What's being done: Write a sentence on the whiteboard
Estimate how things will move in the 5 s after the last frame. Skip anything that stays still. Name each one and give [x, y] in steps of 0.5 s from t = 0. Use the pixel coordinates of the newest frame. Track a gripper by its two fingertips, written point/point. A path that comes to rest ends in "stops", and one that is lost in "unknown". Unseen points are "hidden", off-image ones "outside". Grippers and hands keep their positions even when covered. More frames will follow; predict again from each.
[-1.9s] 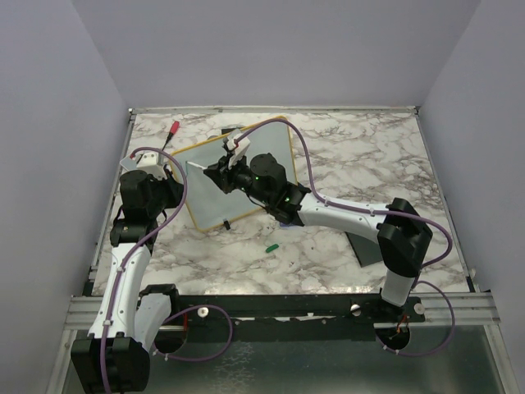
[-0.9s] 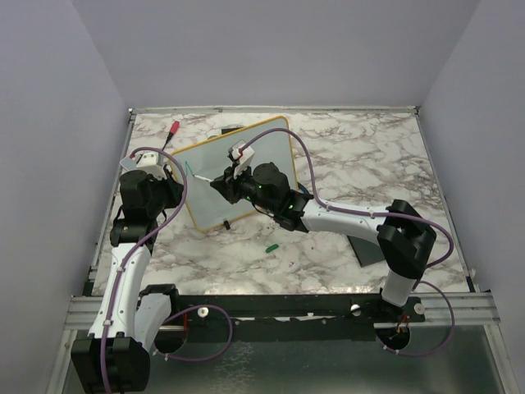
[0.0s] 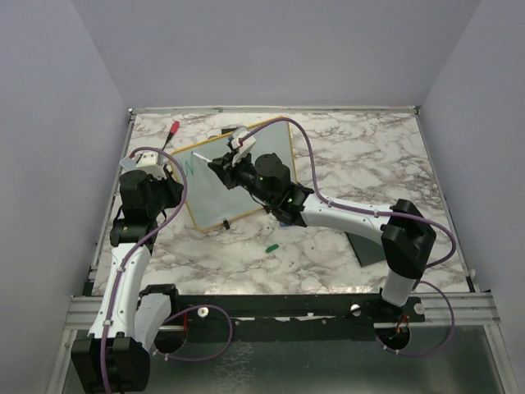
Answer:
white marker with green ink: [206, 160] [212, 170] [213, 171] [213, 171] [213, 171] [210, 171] [210, 168] [211, 166] [213, 168] [214, 171] [216, 174]
robot's right gripper: [211, 161]/[212, 160] [217, 172]/[218, 171] [218, 171]/[219, 169] [217, 172]/[219, 171] [217, 172]/[219, 171] [216, 173]/[217, 172] [215, 169]/[216, 168] [216, 165]/[218, 164] [219, 170]/[220, 169] [219, 171]/[220, 170] [221, 176]/[222, 175]

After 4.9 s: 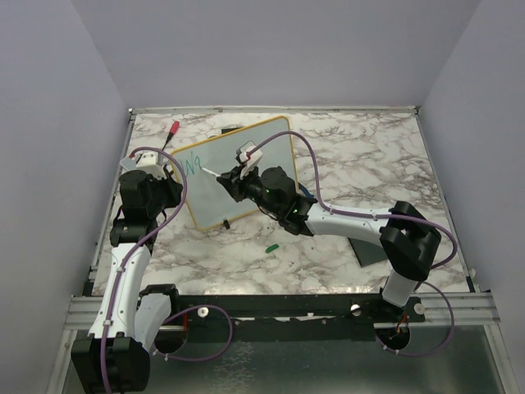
white marker with green ink: [215, 174] [221, 172] [226, 175] [230, 179] [228, 176] [220, 171] [218, 166] [219, 166] stops
robot's right gripper: [220, 175]/[221, 174] [223, 176]/[224, 175] [230, 173]/[231, 172] [233, 183]/[234, 182] [234, 182]/[234, 180] [223, 172]/[224, 170] [221, 168]/[222, 167] [224, 165]/[225, 164] [226, 172]/[227, 171] stops

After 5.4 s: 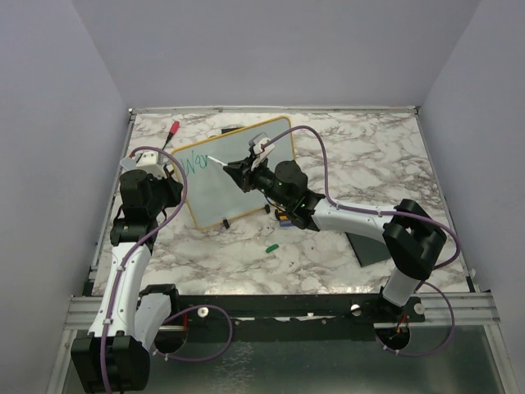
white marker with green ink: [221, 163] [223, 162] [229, 166] [227, 164] [226, 166] [226, 171] [226, 176] [227, 172] [229, 169] [231, 171] [231, 167]
robot's right gripper: [226, 165]/[228, 164] [229, 163]/[230, 162] [235, 171]/[236, 170] [230, 165]/[231, 164] [230, 166]/[231, 165] [229, 168]/[230, 167] [232, 177]/[233, 176] [232, 172]/[233, 171] stops

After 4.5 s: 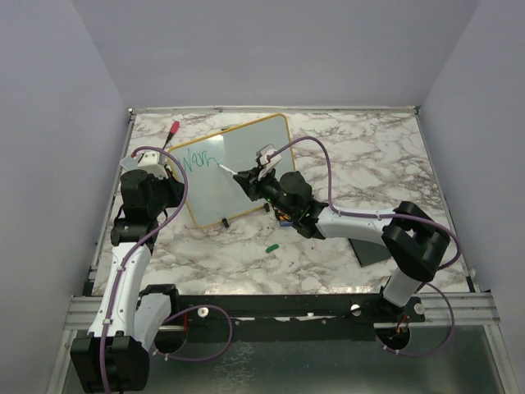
white marker with green ink: [231, 172] [231, 167] [232, 165] [235, 168] [241, 169] [246, 170] [248, 172] [248, 174] [250, 175] [250, 178] [253, 180]
robot's left gripper: [183, 184]/[184, 184] [184, 184]/[184, 184] [184, 184]/[184, 184] [184, 184]/[184, 184] [183, 184]/[185, 184] [175, 184]/[185, 183] [181, 187]/[193, 186] [188, 189]/[198, 188] [194, 193]/[203, 192] [191, 195]/[201, 193] [192, 195]/[198, 194]
robot's right gripper: [236, 173]/[238, 172] [235, 170]/[236, 169] [237, 165]/[239, 164] [240, 167]/[241, 166] [243, 171]/[245, 170] [251, 172]/[252, 171] [251, 175]/[252, 174] [253, 177]/[254, 176] [254, 178]/[255, 176] [254, 179]/[255, 178] [256, 181]/[257, 180]

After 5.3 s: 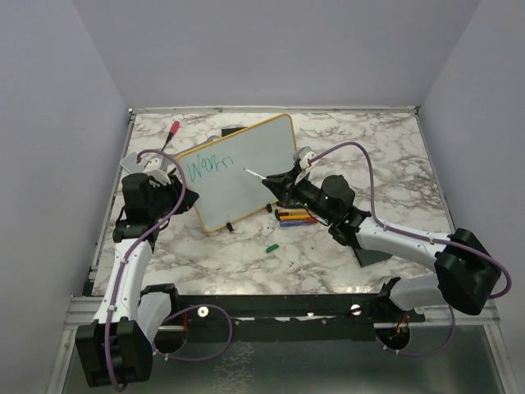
white marker with green ink: [259, 176] [262, 172] [260, 164] [257, 156] [255, 151] [257, 162] [258, 161] [259, 157] [259, 157] [261, 160] [264, 161]
robot's right gripper: [264, 179]/[265, 178] [267, 174]/[268, 173] [260, 161]/[261, 160] [259, 153]/[261, 152] [260, 153]/[261, 152] [263, 167]/[264, 166] [263, 164]/[264, 163] [264, 158]/[265, 158] [265, 158]/[266, 157] [266, 163]/[267, 162] [270, 163]/[271, 163]

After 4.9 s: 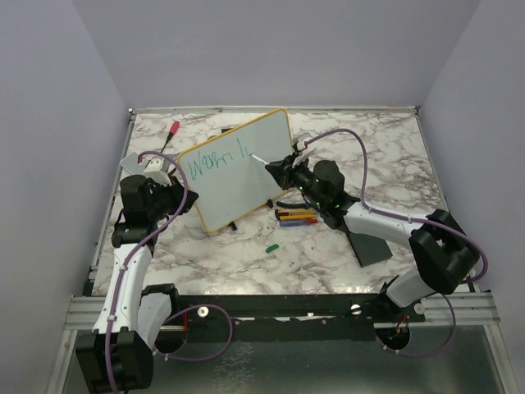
white marker with green ink: [263, 162] [266, 158] [264, 158] [264, 157] [265, 155] [264, 153] [262, 158] [265, 158] [269, 155] [274, 151] [272, 150]
robot's right gripper: [268, 164]/[270, 163] [273, 159]/[274, 158] [267, 161]/[268, 160] [268, 160]/[269, 159] [270, 157]/[271, 156] [268, 156]/[269, 155] [267, 160]/[269, 160] [271, 160]/[272, 159] [275, 159]/[276, 158] [278, 154]/[279, 153] [276, 152]/[277, 152]

